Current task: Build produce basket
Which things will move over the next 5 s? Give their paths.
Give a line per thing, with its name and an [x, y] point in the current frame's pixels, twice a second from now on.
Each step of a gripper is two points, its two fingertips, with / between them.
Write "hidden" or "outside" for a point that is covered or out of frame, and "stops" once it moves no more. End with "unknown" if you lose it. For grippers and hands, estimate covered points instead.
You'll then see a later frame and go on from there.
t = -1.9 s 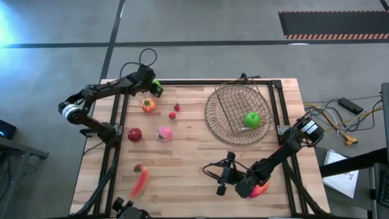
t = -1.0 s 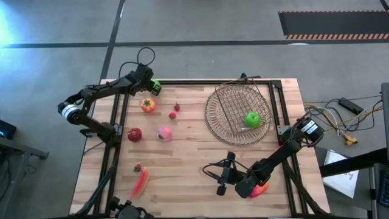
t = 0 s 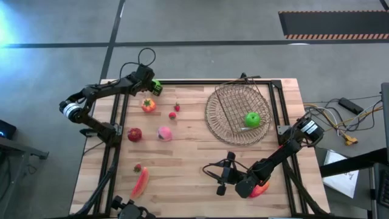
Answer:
green apple: [154, 86] [154, 86] [154, 86] [156, 86] [172, 90] [206, 91] [223, 95] [233, 97] [235, 97] [232, 99] [232, 99]
robot's left gripper: [151, 82]/[153, 83] [151, 83]/[153, 84] [151, 83]/[152, 84] [152, 82]/[152, 82] [171, 89]/[171, 89] [209, 85]/[209, 85] [231, 89]/[231, 89] [231, 93]/[231, 93] [234, 92]/[234, 92] [230, 95]/[230, 95] [229, 95]/[229, 95]
robot's right gripper: [207, 170]/[209, 164] [207, 170]/[209, 164] [207, 170]/[209, 164] [208, 171]/[209, 165] [219, 186]/[220, 179] [235, 187]/[237, 180] stops

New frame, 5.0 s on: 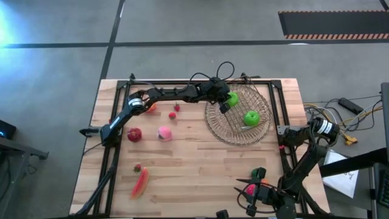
robot's left gripper: [229, 95]/[229, 95] [228, 94]/[229, 96] [225, 88]/[226, 89] [199, 82]/[200, 84] [181, 126]/[181, 126] [167, 151]/[167, 151] [153, 152]/[153, 152] [152, 148]/[152, 148] [153, 142]/[153, 142] stops
robot's right gripper: [234, 187]/[236, 180] [234, 187]/[236, 180] [234, 187]/[237, 180] [234, 187]/[236, 180] [212, 184]/[213, 178] [197, 167]/[199, 160] [177, 162]/[178, 156] [168, 139]/[170, 129] [166, 138]/[168, 125] [162, 142]/[163, 130] [161, 143]/[161, 133]

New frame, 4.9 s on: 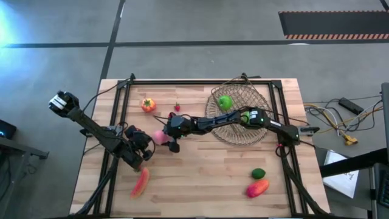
pink peach: [160, 137] [161, 138] [173, 136] [204, 116] [232, 97] [236, 93] [237, 94] stops
robot's right gripper: [161, 143]/[161, 132] [163, 143]/[163, 134] [171, 142]/[172, 133] [196, 126]/[201, 117] [234, 101]/[243, 99] [232, 97]/[241, 96] [233, 99]/[242, 98] [233, 101]/[242, 99] [234, 101]/[246, 99] [238, 101]/[249, 98] [228, 121]/[239, 114]

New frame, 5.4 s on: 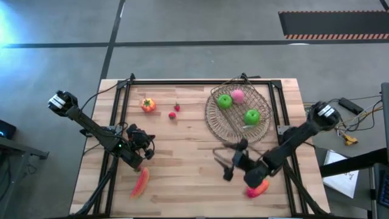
dark red pomegranate: [134, 134] hidden hidden [134, 134] [134, 134] [134, 134] [134, 134] [139, 128] [142, 125] [145, 119] [150, 113]
watermelon slice: [140, 182] [140, 182] [140, 182] [140, 182] [140, 182] [140, 184] [141, 186] [144, 187] [146, 186] [146, 188] [145, 190]
orange-red tomato: [148, 105] [148, 105] [148, 105] [148, 105] [148, 105] [148, 105] [148, 105] [148, 105] [148, 105] [149, 101] [149, 97]
robot's left gripper: [156, 136]/[156, 137] [154, 132]/[154, 132] [143, 134]/[145, 138] [131, 132]/[135, 142] [129, 137]/[139, 146] [128, 146]/[140, 151] [133, 145]/[144, 149] [138, 137]/[148, 142] [138, 131]/[149, 136] [137, 126]/[148, 129] [138, 121]/[149, 124]
robot's right gripper: [214, 158]/[221, 145] [205, 177]/[211, 164] [200, 183]/[205, 169] [202, 181]/[207, 167] [203, 180]/[208, 167] [203, 180]/[208, 167] [203, 180]/[208, 167] [203, 180]/[208, 167] [201, 178]/[207, 164] stops

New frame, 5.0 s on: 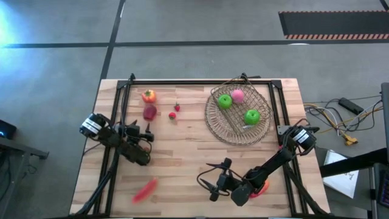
dark red pomegranate: [150, 113] [150, 113] [150, 113] [150, 113] [151, 111] [149, 111] [145, 113] [140, 116] [139, 116] [141, 114] [142, 113]
robot's left gripper: [138, 121]/[149, 124] [138, 121]/[149, 125] [139, 115]/[150, 120] [140, 111]/[150, 116] [145, 106]/[155, 111] [143, 107]/[153, 112] [135, 108]/[146, 112] [134, 116]/[145, 118] [135, 117]/[145, 121] [137, 114]/[148, 118] [139, 114]/[148, 117]

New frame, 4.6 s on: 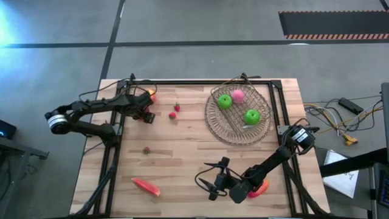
dark red pomegranate: [141, 113] [143, 113] [150, 113] [171, 122] [186, 135] [193, 143] [194, 145] [197, 142] [202, 139] [220, 119] [241, 102]
robot's left gripper: [137, 114]/[147, 118] [139, 113]/[148, 117] [142, 113]/[150, 119] [174, 119]/[177, 129] [189, 130]/[190, 142] [197, 139]/[196, 151] [197, 138]/[196, 151] [197, 138]/[196, 151] [196, 135]/[195, 151] [191, 134]/[192, 150] [192, 135]/[193, 151]
robot's right gripper: [199, 177]/[204, 163] [199, 177]/[204, 163] [201, 177]/[206, 163] [211, 178]/[218, 164] [210, 162]/[217, 149] [200, 154]/[204, 140] [193, 150]/[195, 142] [195, 142]/[195, 142] [199, 139]/[199, 139] [218, 118]/[218, 118] [244, 97]/[244, 97]

